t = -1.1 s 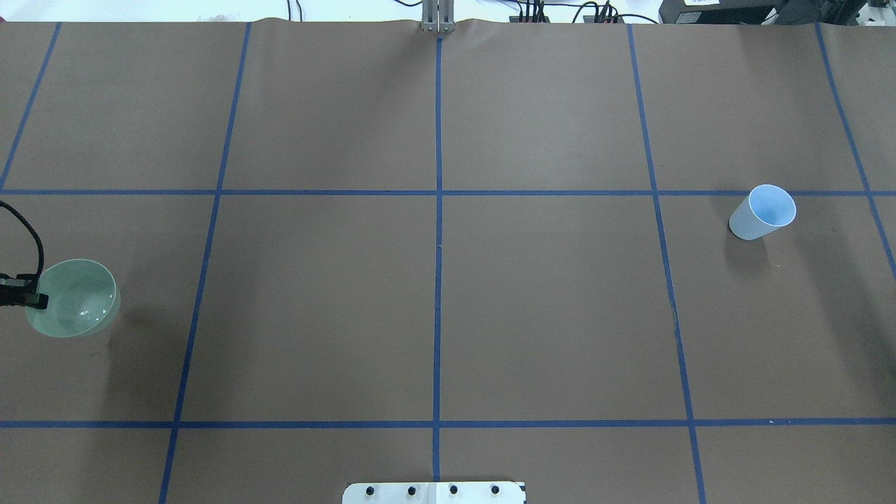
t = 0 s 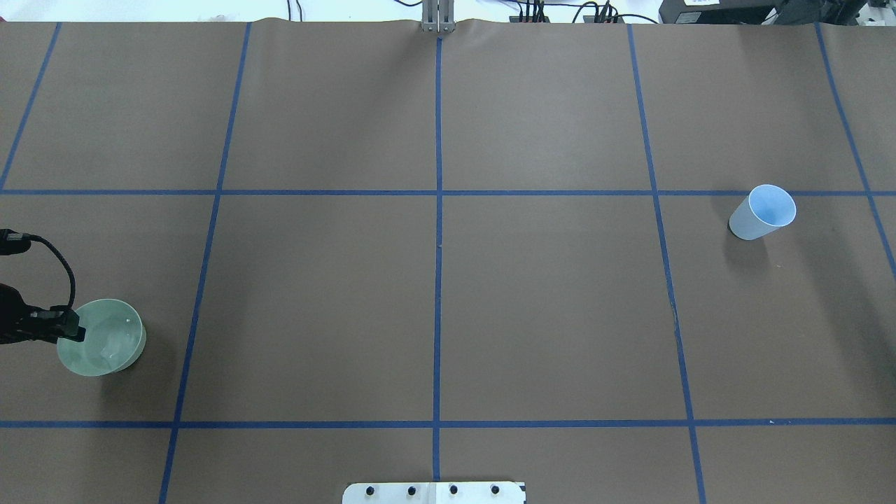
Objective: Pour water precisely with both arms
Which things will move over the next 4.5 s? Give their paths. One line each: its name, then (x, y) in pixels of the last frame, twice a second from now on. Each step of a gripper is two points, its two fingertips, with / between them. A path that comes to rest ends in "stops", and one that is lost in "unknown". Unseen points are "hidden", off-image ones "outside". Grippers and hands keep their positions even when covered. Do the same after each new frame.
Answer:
robot's left gripper: (66, 336)/(79, 335) (44, 326)/(96, 322) outside/(50, 232) outside outside outside outside stops

